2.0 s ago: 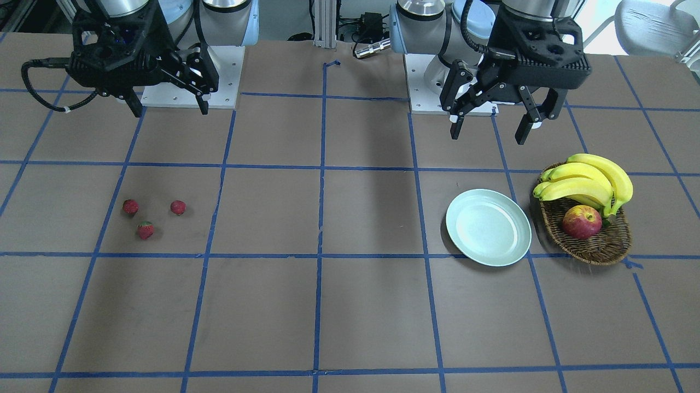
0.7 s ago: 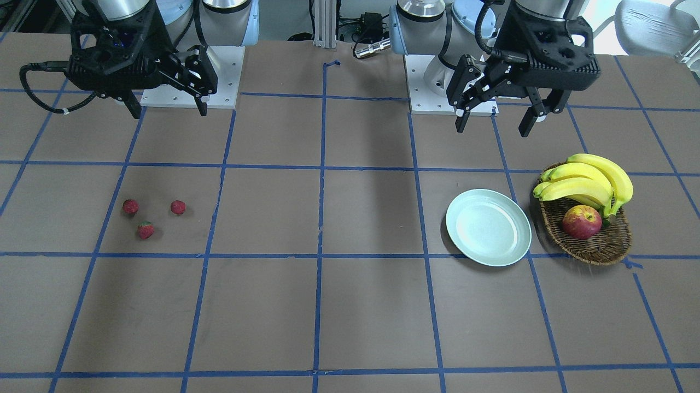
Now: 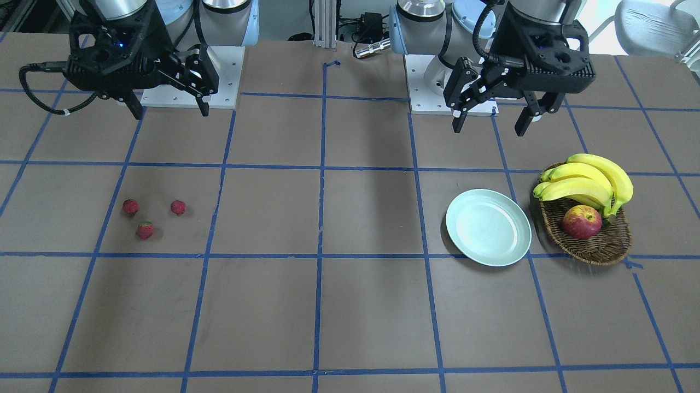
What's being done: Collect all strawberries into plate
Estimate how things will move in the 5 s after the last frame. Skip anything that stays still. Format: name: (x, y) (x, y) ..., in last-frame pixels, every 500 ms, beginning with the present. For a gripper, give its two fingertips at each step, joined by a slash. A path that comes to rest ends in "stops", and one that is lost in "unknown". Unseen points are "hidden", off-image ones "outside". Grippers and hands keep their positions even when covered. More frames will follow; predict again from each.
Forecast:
red strawberry: (177, 207) (177, 207) (177, 207) (177, 207) (177, 207) (177, 207) (203, 209) (271, 213) (321, 218) (347, 226) (346, 227)
robot's right gripper: (207, 114)/(146, 116) (205, 125)/(145, 128) (194, 166)/(141, 170) (185, 195)/(142, 199) (199, 207)/(161, 208) (194, 207)/(169, 207) (193, 209)/(180, 208) (271, 210)/(258, 207) (343, 221)/(331, 217) (357, 227)/(342, 221) (345, 232)/(310, 221)

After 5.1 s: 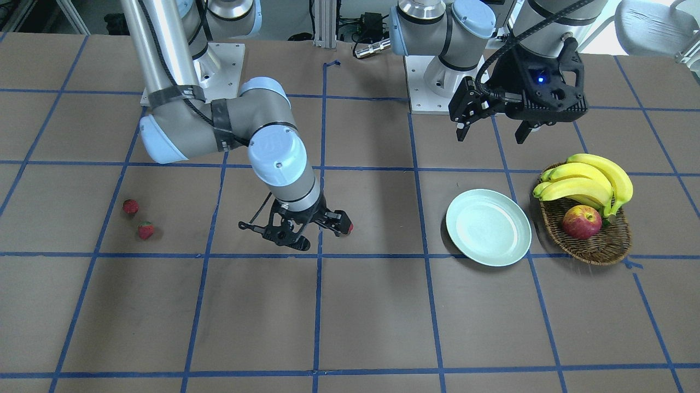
red strawberry: (145, 230) (145, 230) (145, 230) (146, 230) (148, 230) (154, 230) (183, 228) (248, 223) (314, 219) (343, 220) (344, 224)
robot's left gripper: (515, 141)/(461, 139) (488, 178)/(439, 176) (411, 221)/(367, 221) (375, 234)/(336, 235) (370, 230)/(335, 231) (361, 228)/(333, 228) (353, 229)/(340, 229) (379, 233)/(365, 234) (455, 239)/(441, 239) (489, 241)/(476, 239) (509, 240)/(478, 237)
robot's right gripper: (337, 232)/(301, 222) (251, 232)/(210, 227) (173, 226)/(132, 228) (168, 226)/(131, 228) (167, 229)/(134, 229) (159, 229)/(146, 229) (192, 228)/(179, 226) (270, 219)/(259, 216) (340, 216)/(328, 213) (354, 217)/(340, 212) (348, 222)/(314, 216)

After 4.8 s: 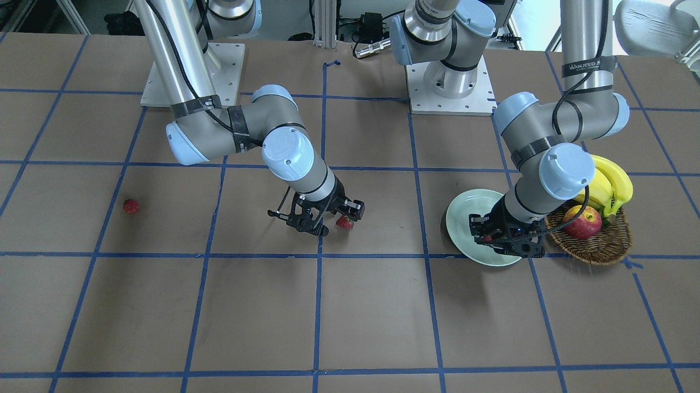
red strawberry: (130, 206) hidden hidden hidden hidden hidden (153, 206) (213, 204) (273, 202) (320, 204) (344, 209)
robot's left gripper: (497, 240)/(479, 238) (523, 237)/(483, 234) (468, 232)/(428, 234) (381, 232)/(344, 232) (363, 230)/(327, 224) (360, 227)/(327, 223) (359, 228)/(328, 225) (352, 229)/(335, 227) (357, 230)/(344, 229) (417, 236)/(403, 235) (488, 242)/(474, 240)
robot's right gripper: (359, 218)/(330, 210) (308, 226)/(271, 219) (211, 218)/(170, 216) (148, 204)/(108, 206) (151, 206)/(115, 208) (147, 207)/(122, 208) (150, 209)/(137, 209) (208, 212)/(196, 209) (283, 203)/(272, 200) (329, 203)/(319, 201) (361, 209)/(351, 207)

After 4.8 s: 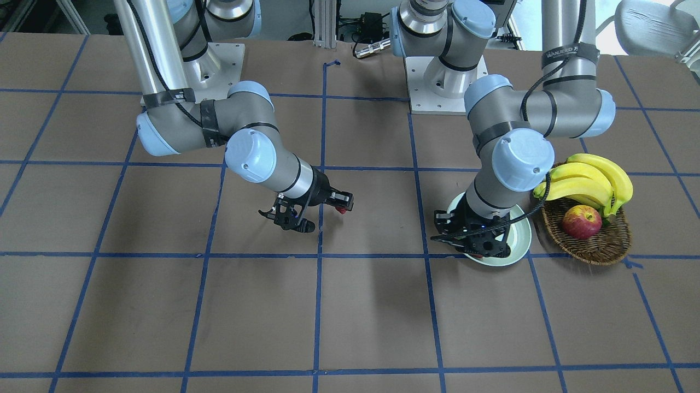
red strawberry: (341, 206) (347, 211) (353, 216) (358, 221) (359, 222) (360, 222) (361, 222) (361, 223) (362, 225) (421, 230) (484, 235)
robot's left gripper: (460, 240)/(446, 238) (502, 240)/(489, 239) (514, 238)/(486, 235) (506, 237)/(472, 235) (431, 226)/(399, 234) (383, 210)/(356, 226) (372, 208)/(349, 226) (370, 213)/(349, 228) (365, 222)/(355, 229) (406, 234)/(394, 239) (491, 233)/(477, 235)
robot's right gripper: (350, 207)/(339, 204) (365, 209)/(354, 206) (368, 214)/(336, 207) (308, 220)/(270, 216) (231, 203)/(187, 201) (195, 152)/(140, 148) (182, 141)/(121, 140) (178, 147)/(114, 147) stops

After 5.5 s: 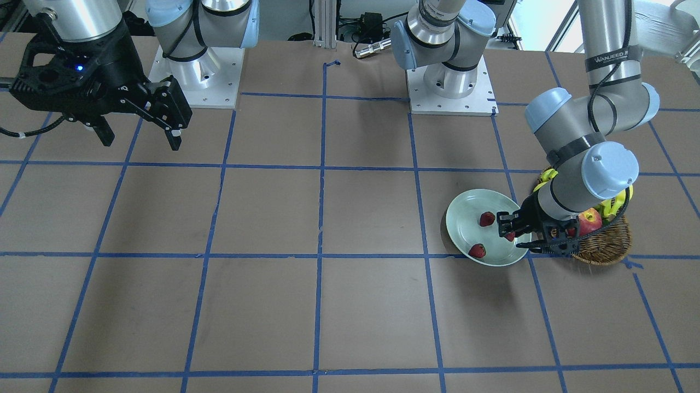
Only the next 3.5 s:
robot's left gripper: (514, 234)/(501, 234) (525, 234)/(496, 234) (517, 220)/(475, 221) (496, 185)/(444, 184) (501, 159)/(443, 157) (507, 151)/(450, 149) stops

